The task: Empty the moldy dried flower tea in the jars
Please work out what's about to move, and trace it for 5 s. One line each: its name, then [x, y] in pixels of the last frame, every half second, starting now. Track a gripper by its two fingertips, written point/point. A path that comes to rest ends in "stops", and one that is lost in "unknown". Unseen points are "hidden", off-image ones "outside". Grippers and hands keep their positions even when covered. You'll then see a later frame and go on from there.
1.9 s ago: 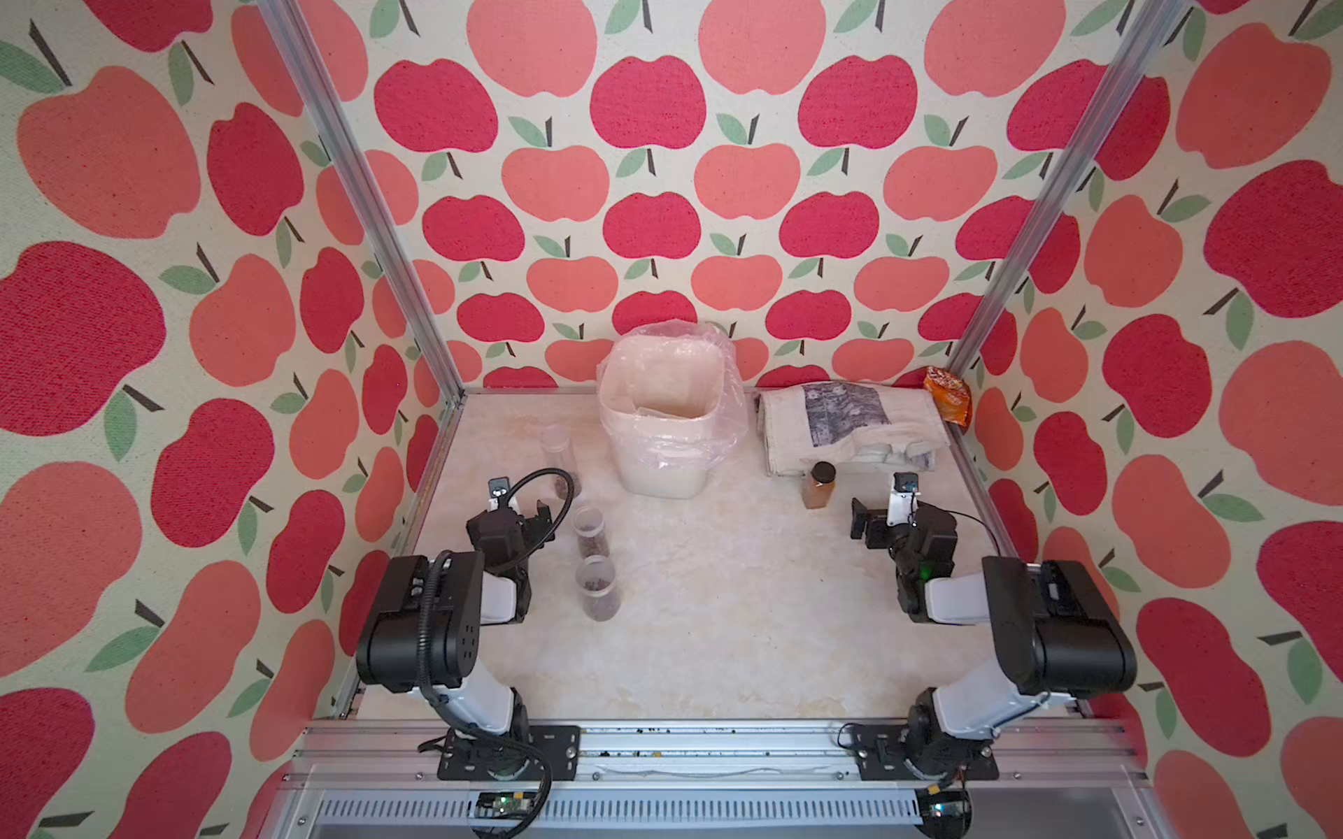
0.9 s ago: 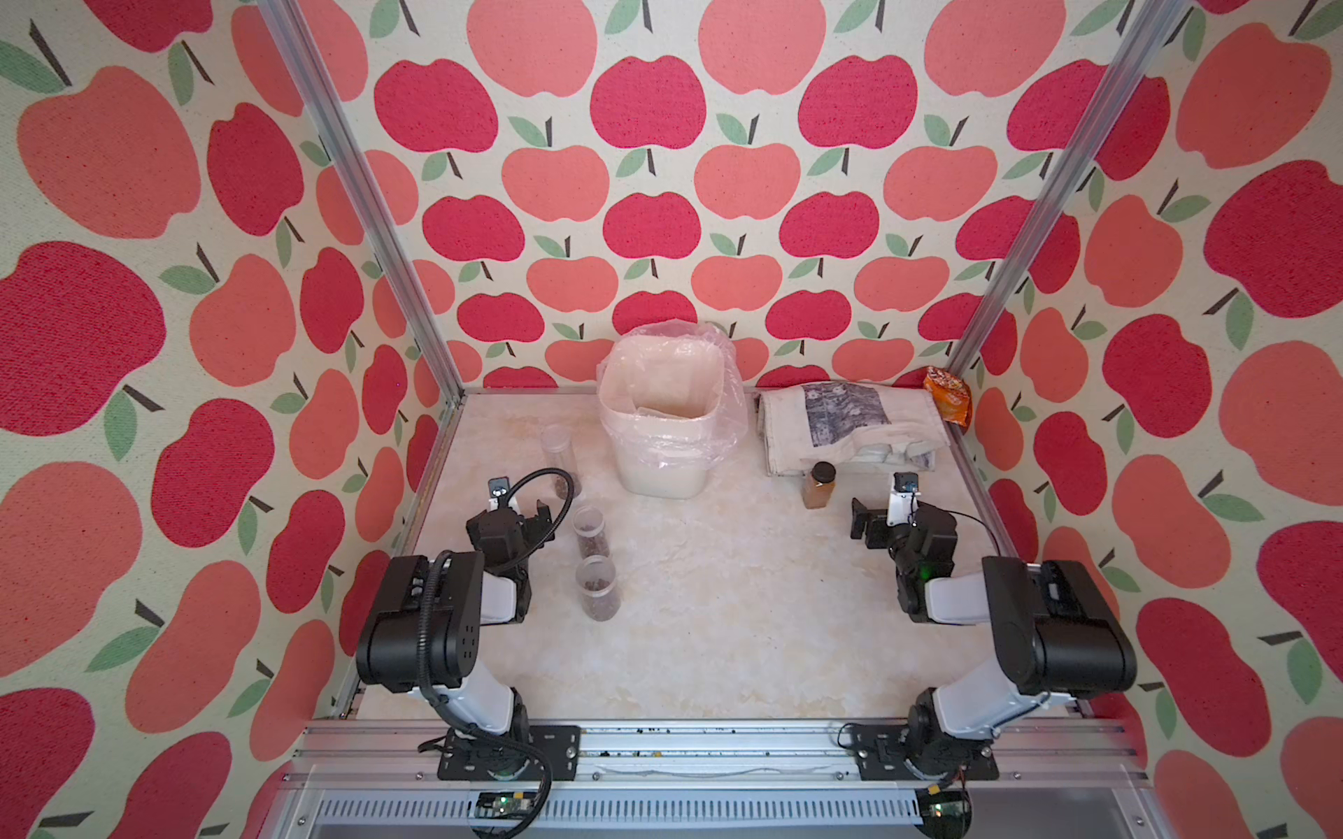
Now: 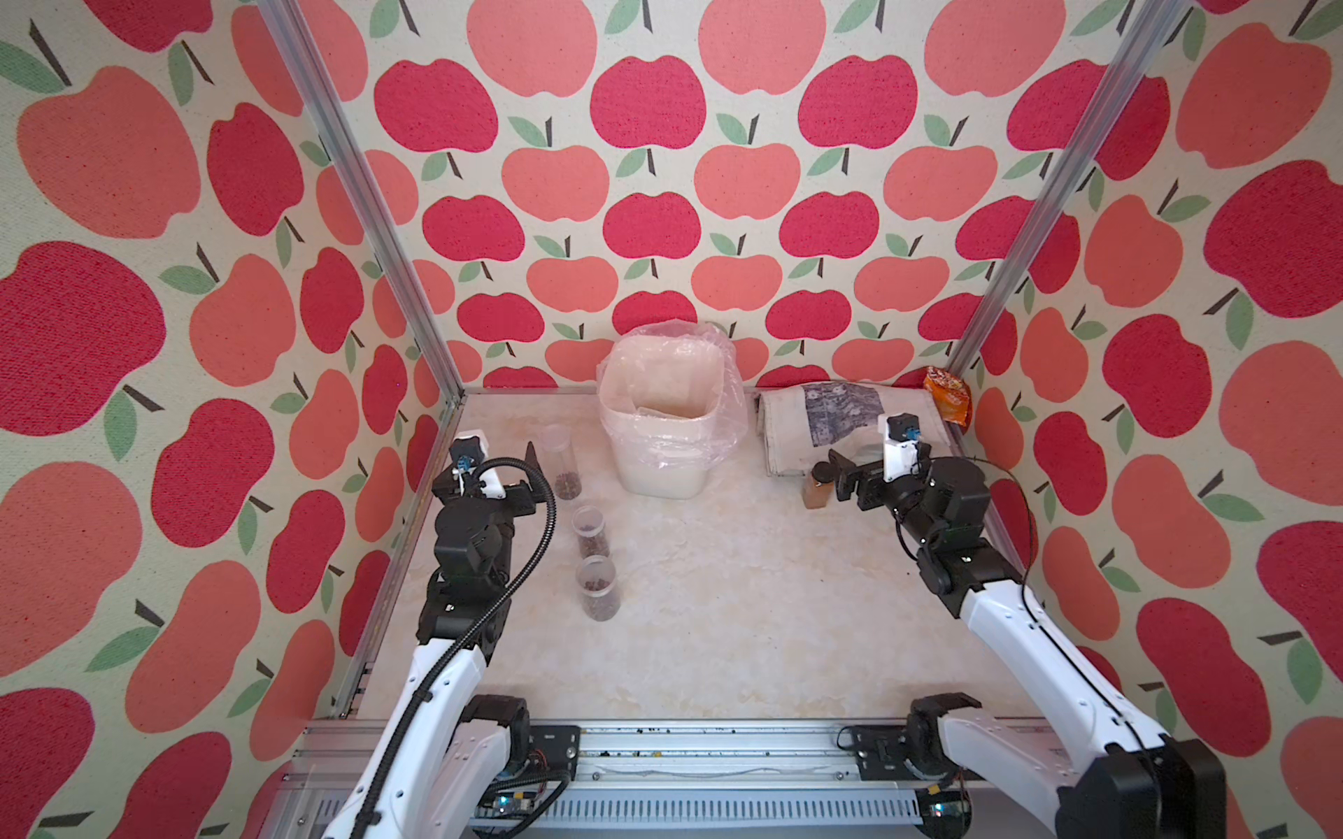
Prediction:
clear jar of dried flower tea: [600, 589] [600, 589] [600, 589] [600, 589] [600, 589] [602, 584] [643, 561] [720, 531] [729, 544] [737, 556] [751, 564]
clear round jar lid: [596, 573] [596, 573] [596, 573] [596, 573] [596, 573] [600, 567] [648, 543] [735, 510] [744, 521] [752, 531] [762, 539]
robot's left gripper: [467, 455]/[531, 446] [508, 466]/[567, 464] [500, 506]/[555, 490] [491, 523]/[544, 502] [492, 528]/[545, 506] [492, 528]/[544, 506] [507, 502]/[559, 492] [622, 493]/[671, 529] [664, 491]/[705, 539] [680, 492]/[718, 542] [699, 502]/[731, 556]
robot's right gripper: [829, 453]/[883, 439] [751, 518]/[787, 476] [653, 604]/[671, 548] [590, 614]/[615, 562] [581, 599]/[607, 561] [579, 587]/[601, 556] [640, 530]/[666, 500] [716, 515]/[744, 495] [726, 525]/[753, 505] [733, 537]/[758, 517] [744, 550]/[769, 530]

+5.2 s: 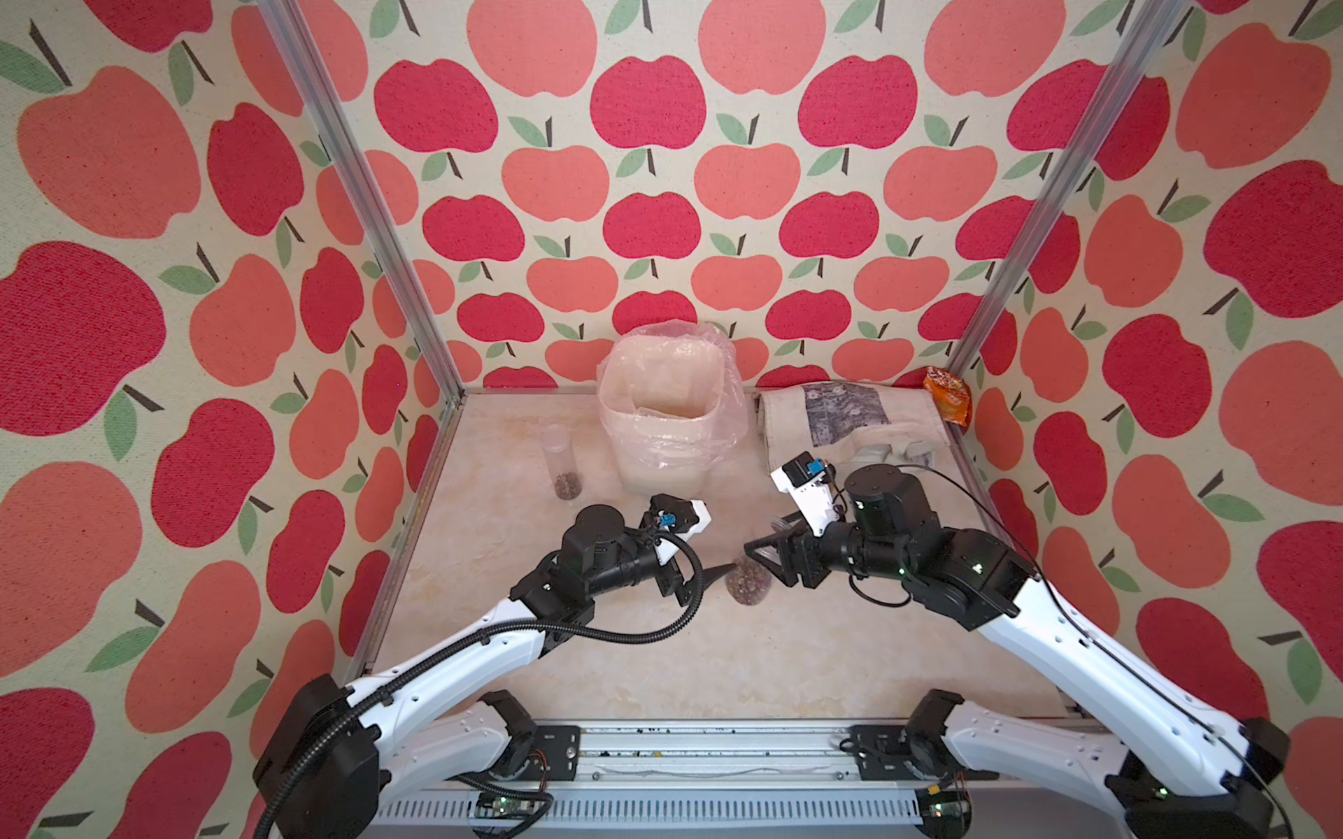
clear jar of dried flower tea: [755, 566] [747, 543] [734, 535] [730, 537] [728, 539] [717, 536] [712, 536] [707, 541] [703, 550] stops
clear round jar lid: [766, 541] [764, 520] [750, 515] [747, 519] [746, 520] [742, 521] [742, 523] [737, 527] [728, 533] [730, 547] [732, 543]
robot's left gripper: [705, 508]/[733, 566] [719, 526]/[741, 586] [725, 517]/[749, 575] [733, 525]/[747, 560] [733, 525]/[748, 562] [716, 519]/[730, 559] [711, 515]/[724, 555] [708, 523]/[721, 563] [710, 539]/[717, 578] stops
robot's right gripper: [747, 548]/[772, 528] [741, 527]/[767, 506] [725, 525]/[750, 505] [719, 527]/[743, 507] [721, 536]/[751, 509] [760, 524]/[799, 498] [729, 535]/[763, 520] [720, 546]/[744, 532] [728, 565]/[737, 543] [736, 583]/[748, 523] [707, 570]/[726, 526]

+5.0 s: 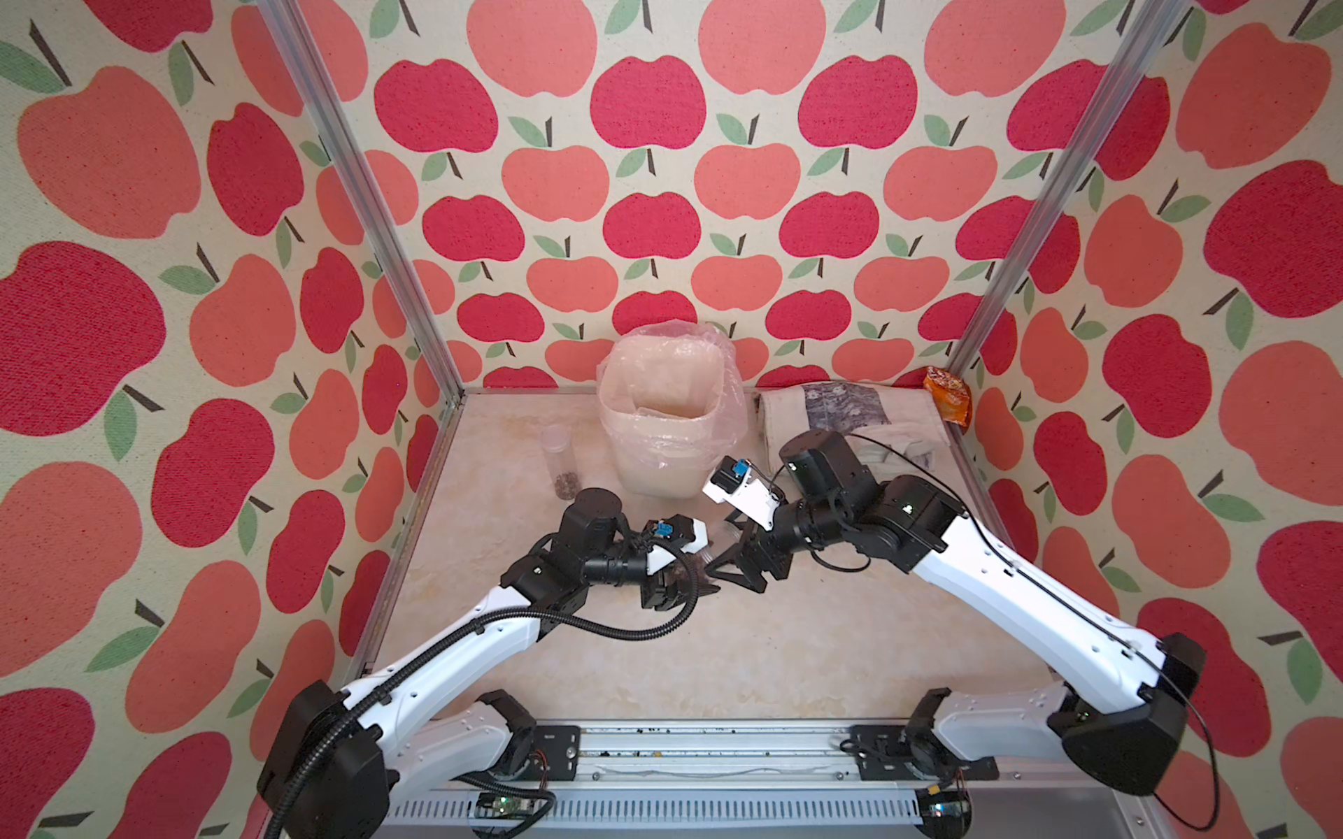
robot's left gripper: [712, 546]/[718, 587] [711, 545]/[718, 585] [703, 534]/[714, 585] [705, 538]/[715, 587] [706, 541]/[715, 582] [690, 517]/[705, 557] [685, 510]/[701, 549] [683, 517]/[698, 556] [695, 561]/[698, 603] [682, 524]/[696, 563] [680, 518]/[695, 556]
robot's right gripper: [707, 570]/[726, 526] [707, 568]/[720, 534] [720, 557]/[732, 525] [716, 559]/[729, 527] [714, 558]/[727, 526] [728, 529]/[761, 504] [717, 528]/[749, 512] [714, 533]/[735, 516] [722, 576]/[720, 532] [734, 534]/[764, 487] [722, 528]/[760, 504]

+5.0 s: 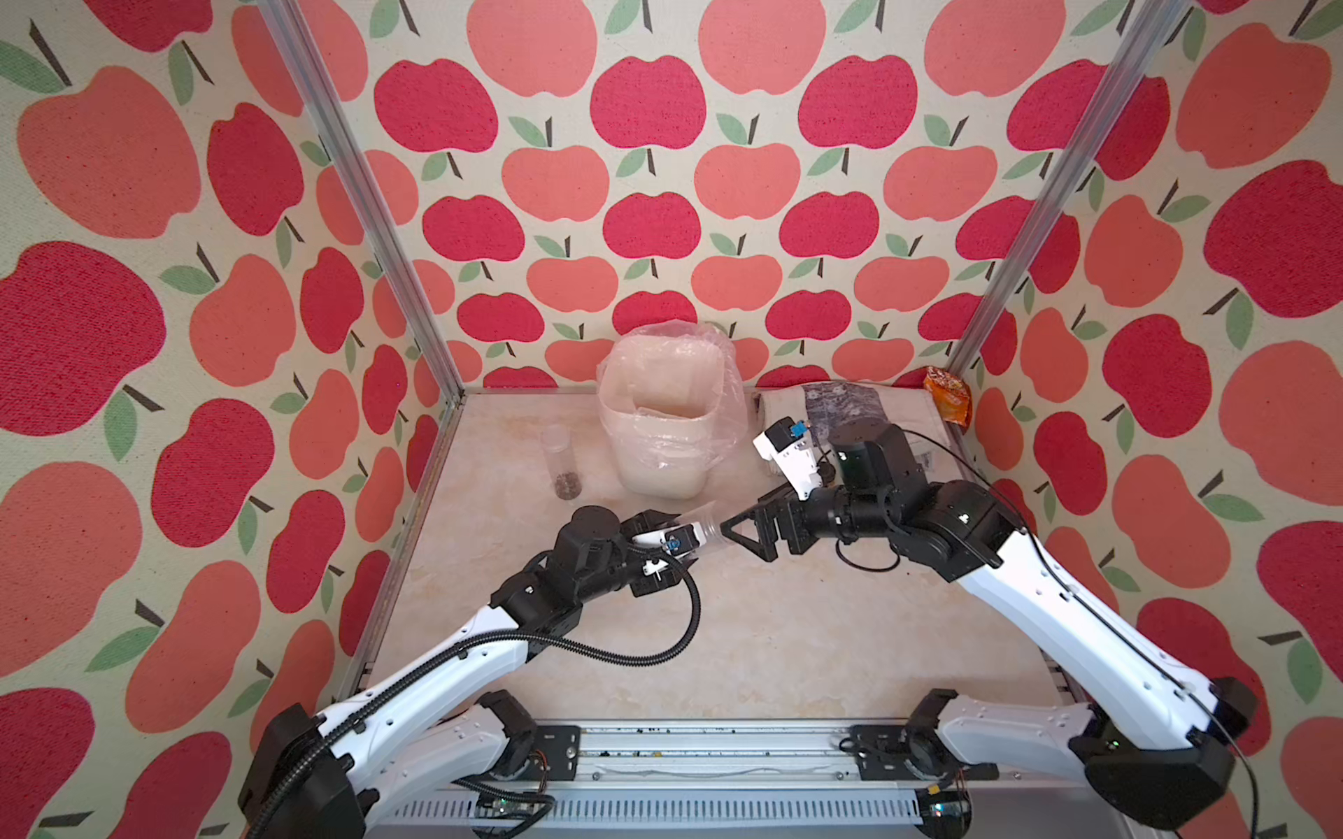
clear jar of dried flower tea: [692, 535] [693, 536] [695, 547] [697, 563] [699, 547] [698, 548] [697, 550] [702, 568] [703, 556] [701, 539] [699, 537]
clear round jar lid: [724, 522] [725, 524] [727, 534] [728, 547] [728, 537] [728, 535] [726, 535] [729, 552] [731, 543] [731, 528] [730, 524]
robot's left gripper: [680, 518]/[695, 556] [680, 518]/[695, 556] [686, 544]/[696, 584] [691, 558]/[697, 599] [683, 533]/[695, 574] [682, 532]/[694, 573] [684, 540]/[695, 581] [704, 574]/[703, 615] [692, 546]/[700, 587] [683, 521]/[697, 560] [683, 517]/[697, 556]
robot's right gripper: [722, 528]/[760, 504] [710, 534]/[736, 518] [718, 562]/[728, 527] [722, 575]/[727, 523] [731, 515]/[764, 491] [705, 531]/[735, 518] [708, 554]/[725, 531] [731, 588]/[728, 545] [741, 565]/[757, 501] [725, 534]/[760, 520] [717, 525]/[739, 518]

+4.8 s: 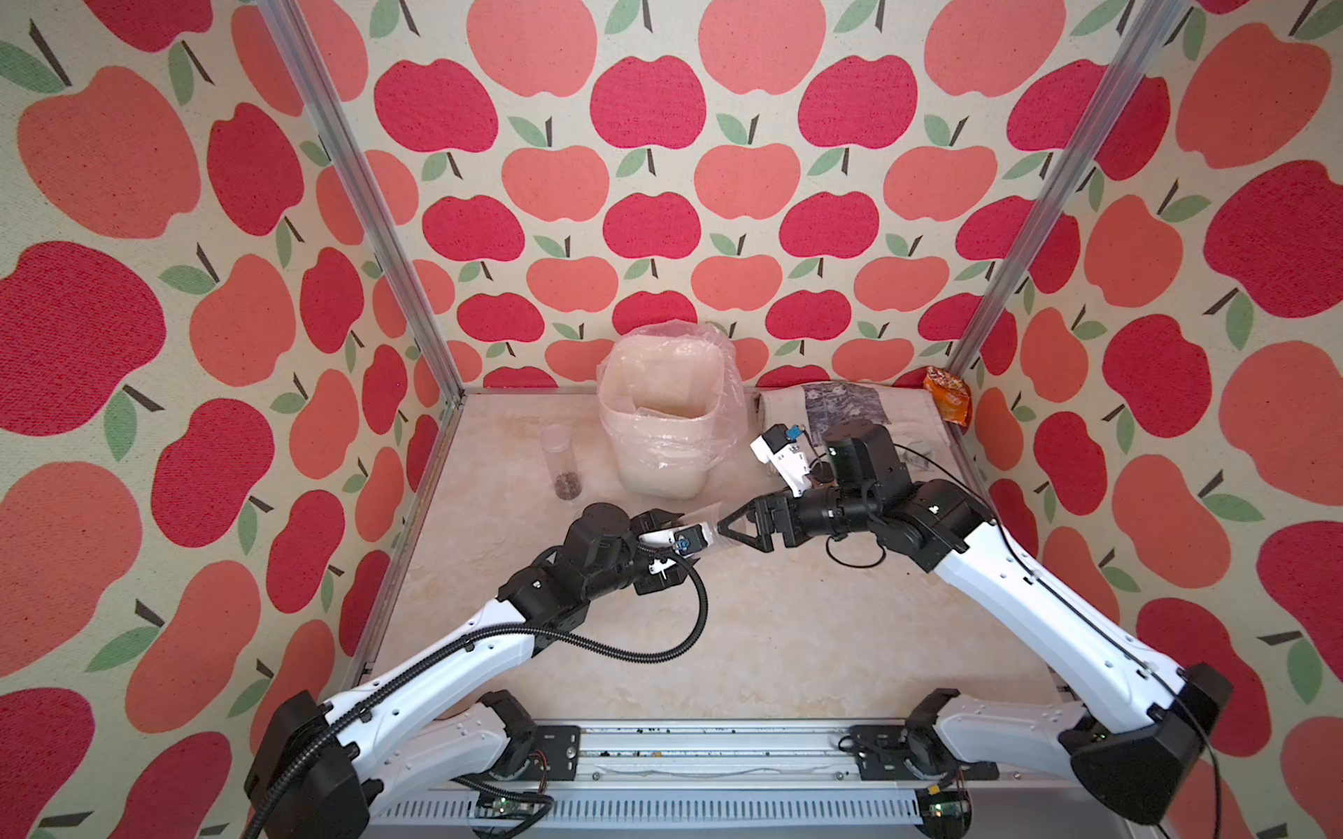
robot's left gripper: [683, 517]/[697, 556] [682, 518]/[696, 557] [693, 556]/[699, 598] [692, 562]/[698, 602] [678, 525]/[691, 564] [676, 517]/[690, 555] [678, 525]/[691, 564] [684, 567]/[689, 608] [683, 541]/[693, 582] [682, 523]/[695, 563] [679, 519]/[691, 558]
robot's right gripper: [719, 527]/[748, 517] [716, 526]/[735, 520] [725, 573]/[728, 533] [726, 579]/[723, 524] [729, 523]/[765, 488] [706, 533]/[738, 518] [712, 544]/[730, 521] [723, 581]/[719, 536] [725, 581]/[736, 513] [726, 508]/[766, 486] [717, 510]/[755, 499]

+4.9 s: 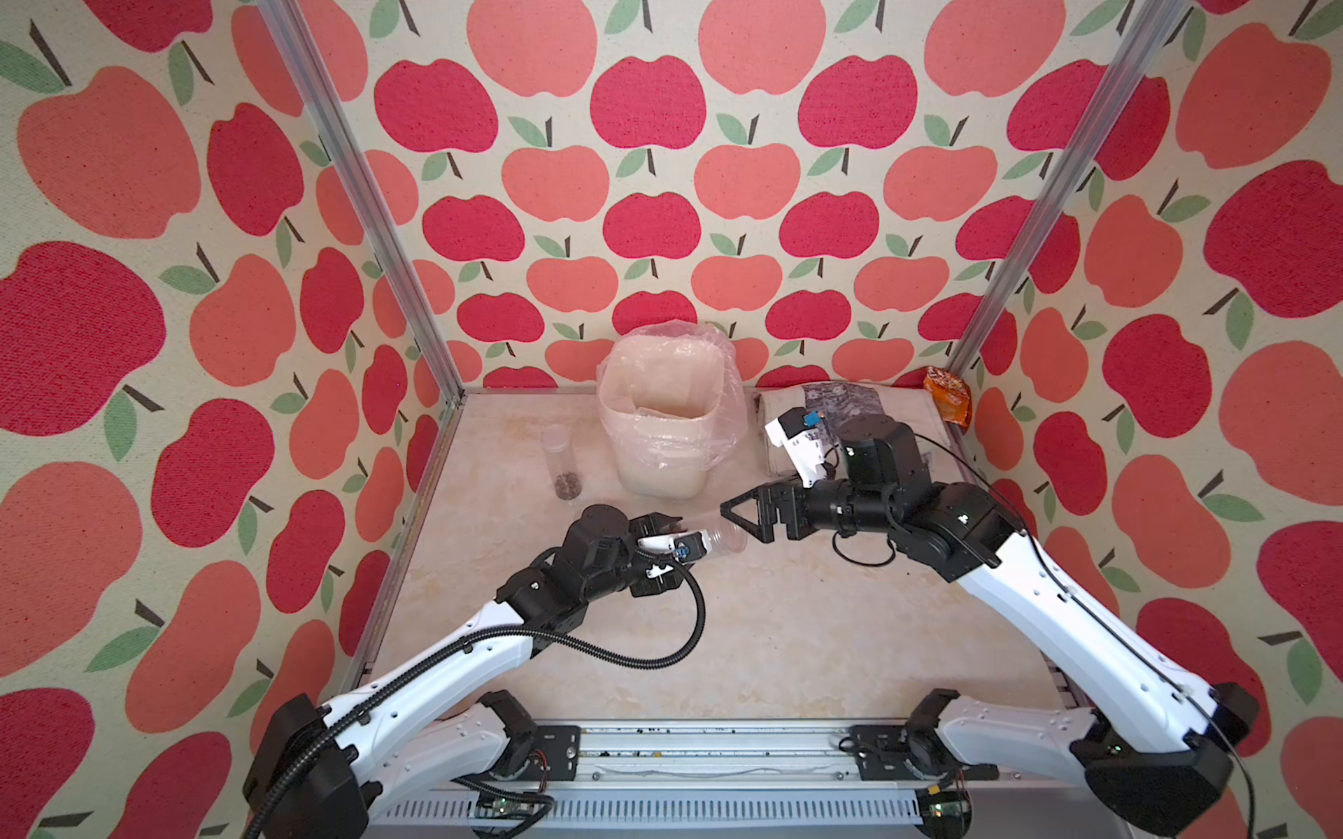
clear jar of dried flower tea: [697, 541] [697, 539] [696, 538] [695, 555] [692, 557] [677, 536] [663, 520] [661, 518] [659, 516] [654, 487] [647, 451]
clear round jar lid: [730, 533] [729, 529] [727, 528] [726, 543] [742, 547] [762, 546] [768, 561] [764, 590] [760, 619] stops
robot's left gripper: [680, 520]/[692, 559] [678, 518]/[690, 556] [676, 517]/[689, 556] [687, 552]/[692, 594] [688, 562]/[692, 602] [662, 519]/[678, 557] [650, 507]/[670, 545] [650, 508]/[670, 545] [646, 505]/[667, 542] [642, 496]/[665, 532] [625, 453]/[652, 488]
robot's right gripper: [722, 509]/[760, 497] [711, 525]/[744, 516] [710, 534]/[734, 524] [724, 574]/[726, 528] [745, 571]/[743, 525] [766, 545]/[785, 510] [762, 571]/[790, 552] [754, 614]/[783, 595] [748, 632]/[777, 614] [740, 634]/[777, 612] [737, 591]/[781, 563]

